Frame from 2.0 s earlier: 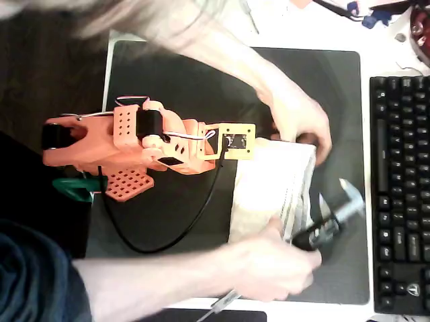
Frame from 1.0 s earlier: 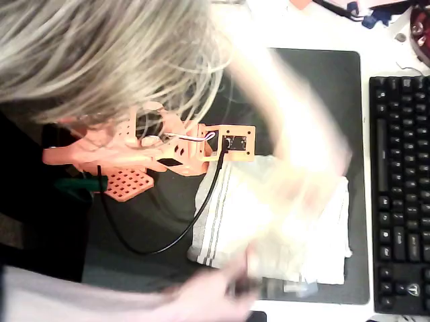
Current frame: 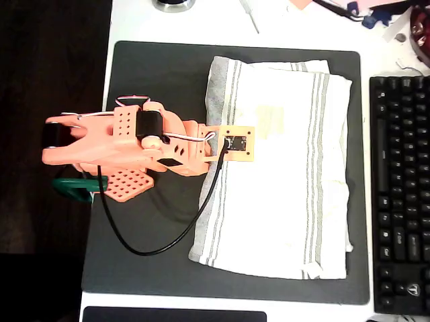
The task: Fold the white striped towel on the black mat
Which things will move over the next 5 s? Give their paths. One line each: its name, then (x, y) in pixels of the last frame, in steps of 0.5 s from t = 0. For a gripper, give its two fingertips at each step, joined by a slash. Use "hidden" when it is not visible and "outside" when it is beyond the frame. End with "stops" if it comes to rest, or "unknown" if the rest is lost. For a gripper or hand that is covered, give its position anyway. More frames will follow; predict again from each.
orange robot gripper: (212, 156)/(212, 162) (212, 156)/(212, 162) (212, 156)/(212, 162) (212, 156)/(212, 161) (212, 154)/(212, 160) (211, 152)/(211, 158) (213, 131)/(214, 136) (225, 95)/(227, 101) (249, 66)/(252, 78) (270, 55)/(273, 74) (273, 54)/(275, 70)

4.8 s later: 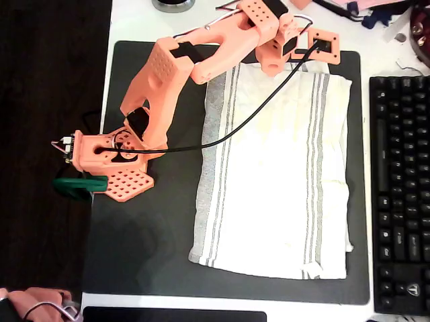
white striped towel: (274, 170) (273, 168) (273, 155) (273, 144) (272, 180) (267, 191) (267, 191) (267, 191) (267, 191) (266, 191) (252, 193)
orange robot gripper: (274, 52)/(276, 73) (272, 55)/(273, 66) (272, 47)/(273, 51) (283, 56)/(284, 61) (290, 149)/(289, 154) (267, 235)/(264, 240) (247, 197)/(233, 215) (220, 186)/(203, 202) (198, 178)/(178, 191) (200, 180)/(192, 185) (198, 182)/(193, 185)

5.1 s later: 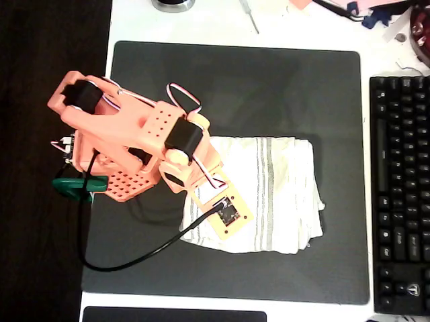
white striped towel: (249, 194) (268, 199) (288, 204) (288, 200) (288, 196) stops
orange robot gripper: (198, 182)/(193, 186) (260, 188)/(255, 192) (322, 194)/(318, 198) (322, 180)/(314, 190) (322, 166)/(310, 182) (315, 157)/(307, 176) (260, 154)/(258, 170) (228, 151)/(228, 160) (216, 152)/(216, 158) (213, 155)/(213, 160) (212, 155)/(212, 160)

